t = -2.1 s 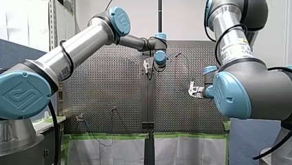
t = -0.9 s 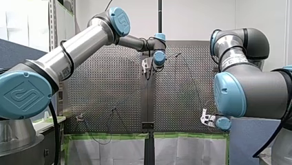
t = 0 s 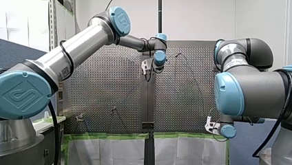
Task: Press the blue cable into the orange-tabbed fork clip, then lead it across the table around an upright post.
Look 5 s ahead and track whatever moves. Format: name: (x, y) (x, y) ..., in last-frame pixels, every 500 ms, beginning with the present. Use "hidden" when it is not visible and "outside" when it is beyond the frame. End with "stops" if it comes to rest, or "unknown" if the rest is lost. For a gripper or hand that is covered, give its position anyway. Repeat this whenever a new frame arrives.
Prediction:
robot's left gripper: (159, 66) (157, 65) (160, 69) (164, 71) (166, 70) (164, 69) (166, 65) (174, 60) (178, 54) (178, 50) (178, 50)

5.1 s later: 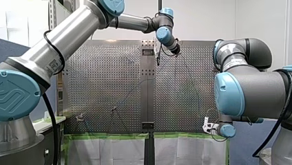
robot's left gripper: (178, 50) (174, 52) (170, 52) (169, 52) (170, 52) (166, 43) (162, 33) (160, 28) (161, 37) (158, 46) (152, 55)

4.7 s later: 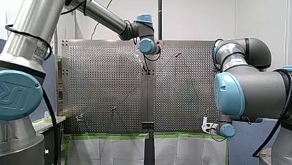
robot's left gripper: (156, 49) (149, 58) (147, 65) (144, 76) (138, 88) (132, 96) (123, 101) (121, 97) stops

